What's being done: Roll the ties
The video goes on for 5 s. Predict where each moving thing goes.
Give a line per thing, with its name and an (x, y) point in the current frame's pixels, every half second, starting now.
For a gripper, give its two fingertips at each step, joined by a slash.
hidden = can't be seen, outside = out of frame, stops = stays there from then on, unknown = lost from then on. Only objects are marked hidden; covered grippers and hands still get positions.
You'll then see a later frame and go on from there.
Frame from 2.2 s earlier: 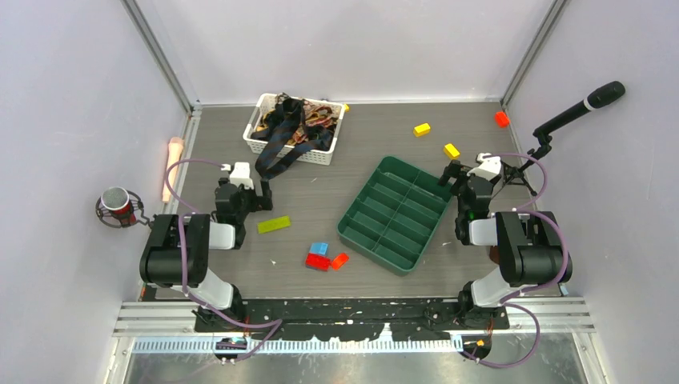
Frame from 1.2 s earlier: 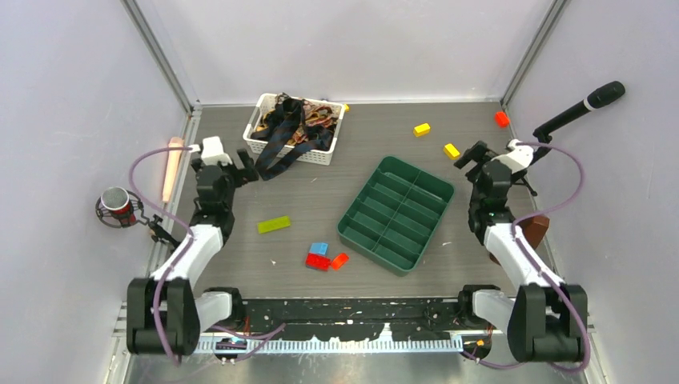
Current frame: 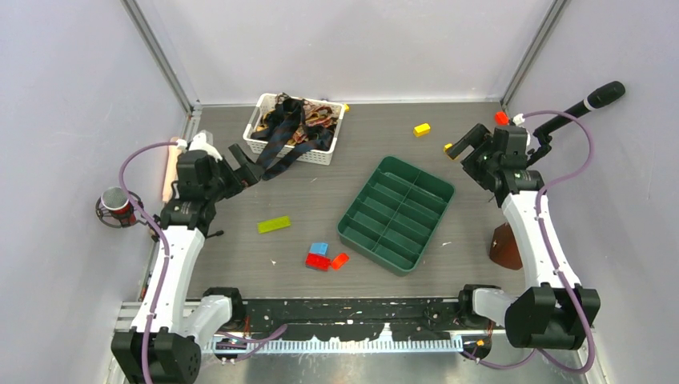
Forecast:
dark striped tie: (282, 143) (282, 143) (282, 143) (282, 143) (282, 143) (282, 143) (282, 143) (282, 143) (283, 142) (286, 134) (290, 122)
green compartment tray: (396, 214) (396, 214) (396, 214) (396, 214) (399, 170) (401, 142) stops
robot's left gripper: (236, 182)/(262, 168) (286, 194)/(316, 193) (285, 194)/(315, 193) (282, 197)/(311, 197) (267, 191)/(298, 189) (245, 186)/(274, 175) (259, 178)/(288, 182) (255, 160)/(280, 166) (242, 159)/(261, 162) (252, 147)/(252, 147) (251, 85)/(252, 85)
robot's right gripper: (448, 151)/(469, 171) (380, 177)/(406, 184) (371, 249)/(398, 248) (396, 281)/(425, 284) (402, 218)/(428, 227) (387, 174)/(412, 183) (389, 185)/(415, 191) (388, 187)/(415, 192) (388, 188)/(414, 193) (388, 189)/(414, 193) (392, 183)/(419, 187)

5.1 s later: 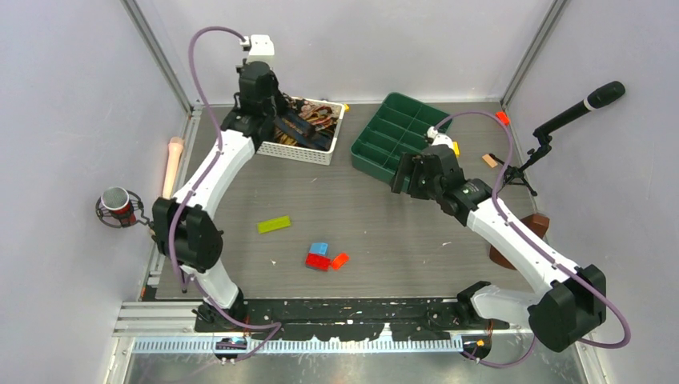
dark striped tie: (291, 121) (298, 94) (307, 116) (319, 137) (335, 144) (345, 156) (345, 165) (335, 160) (329, 173) (321, 185) (323, 189)
robot's left gripper: (252, 78)/(253, 78) (278, 42)/(279, 43) (302, 63)/(303, 64) (318, 91)/(319, 91) (334, 94)/(335, 94) (350, 100)/(351, 101) (334, 103)/(335, 105) (334, 107)/(335, 109) (326, 120)/(327, 121) (320, 132)/(321, 134) (321, 133)/(321, 134)
robot's right gripper: (392, 182)/(419, 187) (393, 176)/(418, 180) (391, 169)/(416, 172) (380, 166)/(403, 168) (369, 162)/(389, 157) (377, 163)/(395, 153) (378, 175)/(394, 162) (354, 208)/(365, 185) (347, 205)/(358, 181) (337, 215)/(343, 190) (330, 223)/(334, 198)

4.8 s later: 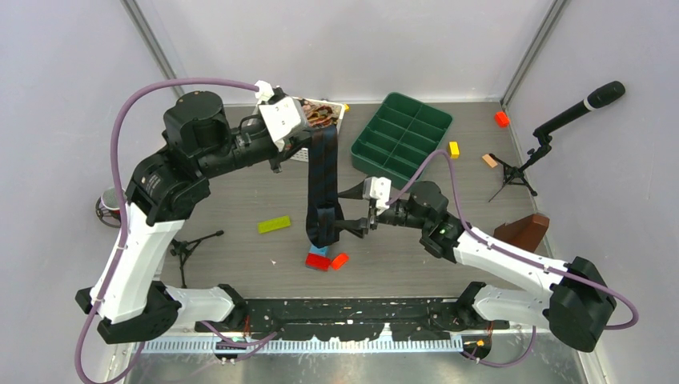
dark striped tie: (323, 189) (323, 190) (328, 172) (342, 137) (356, 133) (352, 125) (362, 125) (363, 135) (364, 145) (362, 155) (360, 151)
robot's left gripper: (320, 132)/(321, 134) (323, 134)/(323, 135) (308, 127)/(309, 128) (249, 147)/(280, 152) (237, 176)/(267, 174) (286, 186)/(313, 198) (314, 188)/(332, 209) (344, 209)/(351, 234) (342, 213)/(347, 237) (348, 215)/(352, 238) (356, 222)/(358, 240)
robot's right gripper: (331, 221)/(336, 195) (326, 220)/(329, 200) (333, 173)/(333, 172) (371, 89)/(372, 89) (363, 62)/(363, 61) (364, 47)/(364, 46) (360, 82)/(360, 81) (360, 100)/(361, 99) (361, 105)/(361, 104) (358, 108)/(358, 108) (355, 108)/(355, 108)

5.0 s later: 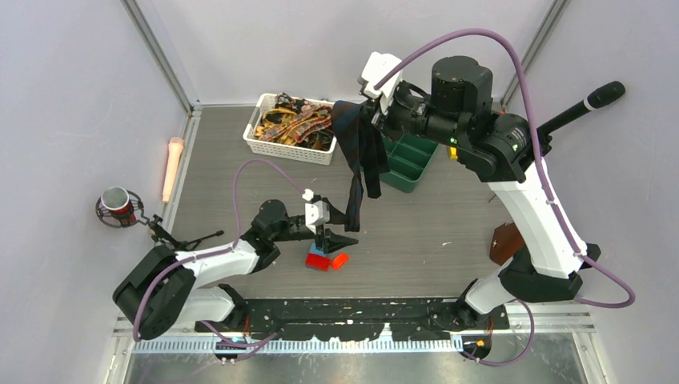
dark striped tie: (360, 151) (364, 150) (359, 140) (352, 121) (338, 111) (354, 142) (378, 161) (363, 192) (344, 200) (335, 205) (316, 184)
robot's left gripper: (356, 222)/(358, 240) (361, 224)/(363, 239) (351, 205)/(351, 206) (285, 135)/(287, 135) (218, 102)/(220, 101) (230, 110)/(234, 109) (290, 123)/(292, 123) (262, 151)/(264, 150) (241, 147)/(242, 146) (242, 137)/(243, 136) (252, 100)/(253, 100)
robot's right gripper: (355, 108)/(355, 108) (360, 107)/(361, 106) (369, 95)/(370, 95) (385, 72)/(386, 72) (411, 84)/(412, 84) (428, 130)/(428, 129) (475, 154)/(476, 154) (420, 195)/(421, 195) (362, 202)/(372, 201) (358, 208)/(377, 205) (342, 205)/(360, 194)

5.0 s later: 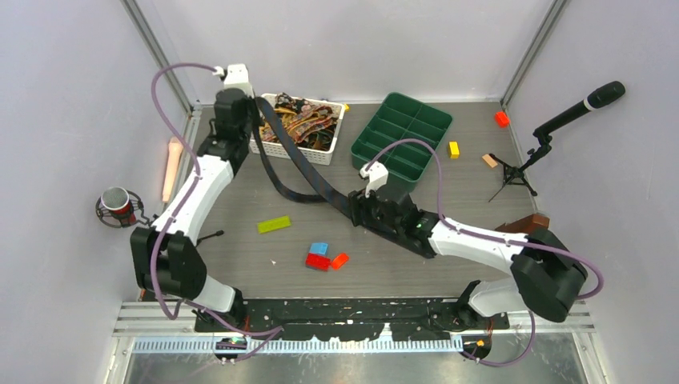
dark striped tie: (318, 185) (298, 173) (291, 171) (297, 178) (299, 180) (301, 183) (303, 185) (342, 168) (349, 192) stops
robot's left gripper: (252, 108)/(253, 107) (278, 86)/(280, 87) (292, 87)/(293, 88) (290, 97)/(292, 97) (288, 103)/(290, 103) (279, 109)/(280, 109) (271, 118)/(292, 124) (290, 135)/(315, 155) (330, 155)/(345, 179) (345, 171)/(352, 190) (352, 185)/(356, 200)
robot's right gripper: (347, 207)/(365, 198) (312, 184)/(328, 167) (289, 185)/(309, 163) (283, 134)/(309, 120) (292, 121)/(305, 117) (290, 115)/(303, 111) (297, 106)/(297, 106) (340, 88)/(340, 87) (335, 131)/(335, 131) stops

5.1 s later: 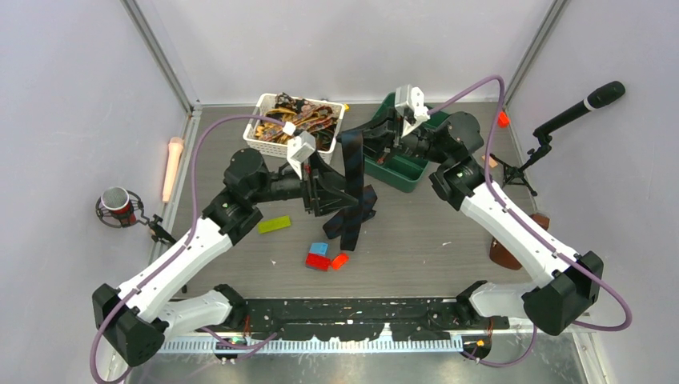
dark striped tie: (352, 196) (352, 198) (353, 197) (352, 193) (352, 188) (350, 173) (345, 160) (339, 148) (333, 136) (330, 129) (330, 124)
robot's left gripper: (355, 186)/(358, 200) (365, 184)/(365, 189) (365, 167)/(365, 172) (363, 152)/(364, 161) (365, 137)/(366, 145) (370, 121)/(371, 123) (345, 47)/(346, 48) (343, 33)/(344, 34) (340, 34)/(341, 35) (337, 30)/(338, 31) (321, 7)/(322, 8)
robot's right gripper: (338, 134)/(338, 134) (340, 138)/(340, 138) (346, 134)/(346, 134) (347, 137)/(347, 137) (347, 140)/(347, 139) (343, 149)/(352, 134) (354, 159)/(373, 140) (340, 188)/(353, 165) (339, 197)/(349, 173) (327, 193)/(335, 172) (319, 200)/(323, 186)

